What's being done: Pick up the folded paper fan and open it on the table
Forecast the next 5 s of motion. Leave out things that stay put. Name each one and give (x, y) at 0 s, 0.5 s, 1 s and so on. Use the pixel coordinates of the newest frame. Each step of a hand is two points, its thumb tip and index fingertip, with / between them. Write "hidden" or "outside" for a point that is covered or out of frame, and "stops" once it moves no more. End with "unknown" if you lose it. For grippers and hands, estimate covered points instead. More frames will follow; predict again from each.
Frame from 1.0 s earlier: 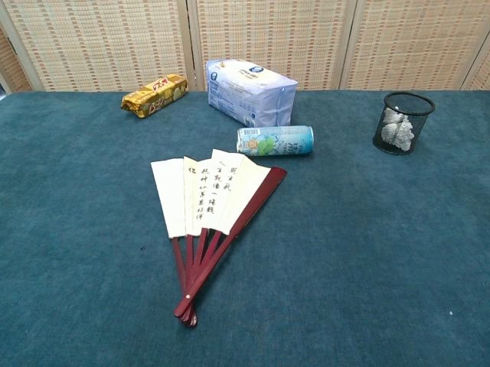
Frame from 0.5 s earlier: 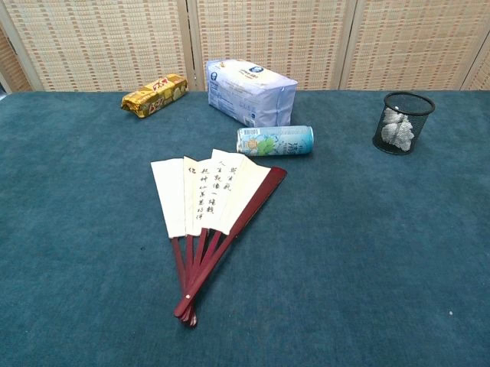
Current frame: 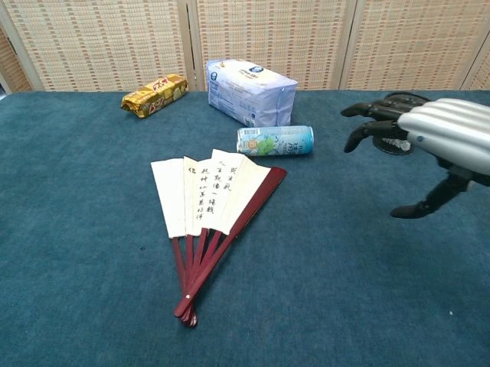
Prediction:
paper folding fan with red ribs: (210, 211) (210, 211) (210, 211) (209, 211) (206, 204) (189, 176) (143, 120) (99, 76) (86, 72) (85, 80) (81, 91)
right robot hand: (393, 213)/(347, 150) (276, 228)/(247, 188) (249, 231)/(227, 203) (242, 227)/(229, 209) (236, 213)/(227, 200) (214, 169)/(209, 154) (174, 94)/(175, 77) (140, 45)/(147, 26) (113, 45)/(121, 23) (101, 54)/(109, 32) (89, 65)/(97, 43)
left robot hand: outside outside outside outside outside outside outside outside (27, 151)/(23, 136) (52, 140)/(43, 125) (55, 132)/(42, 123)

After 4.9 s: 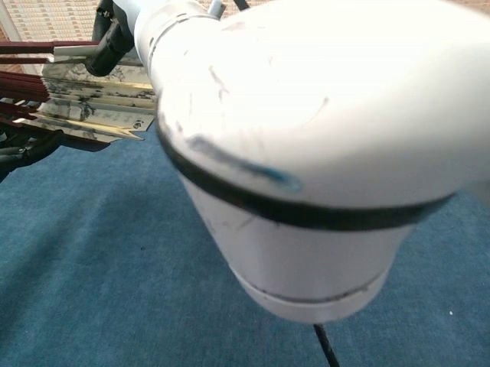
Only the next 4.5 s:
paper folding fan with red ribs: (81, 90) (83, 92) (90, 87) (107, 81) (116, 71) (121, 61) (152, 109) (143, 155) (171, 202) (197, 231)
right robot hand: (88, 64)/(96, 43) (90, 67)/(100, 46) (115, 47)/(124, 22) (155, 28)/(162, 1) (167, 21)/(175, 0) (177, 18)/(185, 0) (224, 80)/(230, 60) (257, 143)/(265, 130) (298, 217)/(297, 201) (345, 267)/(317, 211)
left robot hand: (60, 134)/(44, 125) (38, 124)/(31, 115) (11, 112)/(17, 115) outside outside outside (3, 133)/(18, 105) (1, 178)/(3, 159) (0, 223)/(0, 192) (0, 245)/(0, 208)

